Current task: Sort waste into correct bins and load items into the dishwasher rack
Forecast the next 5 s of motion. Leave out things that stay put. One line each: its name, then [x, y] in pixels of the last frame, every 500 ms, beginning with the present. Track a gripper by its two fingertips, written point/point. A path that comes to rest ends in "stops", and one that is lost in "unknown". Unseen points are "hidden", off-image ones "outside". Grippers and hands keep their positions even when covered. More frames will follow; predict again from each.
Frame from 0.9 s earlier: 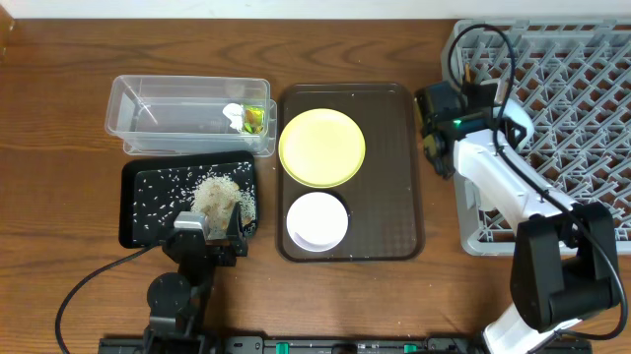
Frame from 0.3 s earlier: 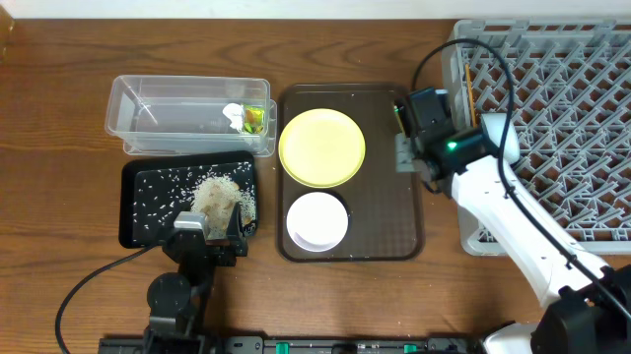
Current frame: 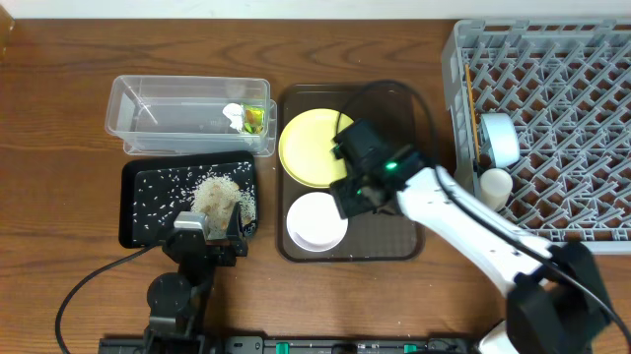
pale pink bowl: [317, 221] [320, 221] [369, 185] [530, 92] [595, 118] [553, 122] hidden [521, 140] stops
yellow plate: [321, 148] [321, 148] [321, 148] [321, 148] [321, 148] [321, 148] [321, 148] [321, 148] [337, 140] [395, 111] [539, 85]
robot's right gripper: [338, 204]/[363, 196] [346, 216]/[353, 213] [384, 200]/[384, 200] [587, 127]/[587, 127] [600, 127]/[600, 127] [556, 125]/[560, 125] [519, 133]/[543, 131] [369, 146]/[395, 143] [354, 161]/[366, 163] [404, 149]/[404, 149] [595, 102]/[595, 102]

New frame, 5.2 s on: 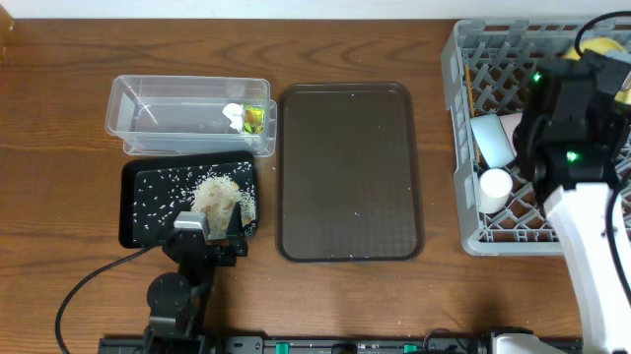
yellow plate: [601, 77] [605, 108] [565, 119] [557, 129] [557, 129] [557, 129] [563, 128] [574, 128] stops
robot's right gripper: [628, 109]/[628, 109] [626, 107]/[626, 107] [548, 101]/[574, 93] [437, 120]/[487, 104] [372, 204]/[419, 174] [410, 217]/[461, 170] [413, 245]/[460, 207] [401, 238]/[445, 204] stops

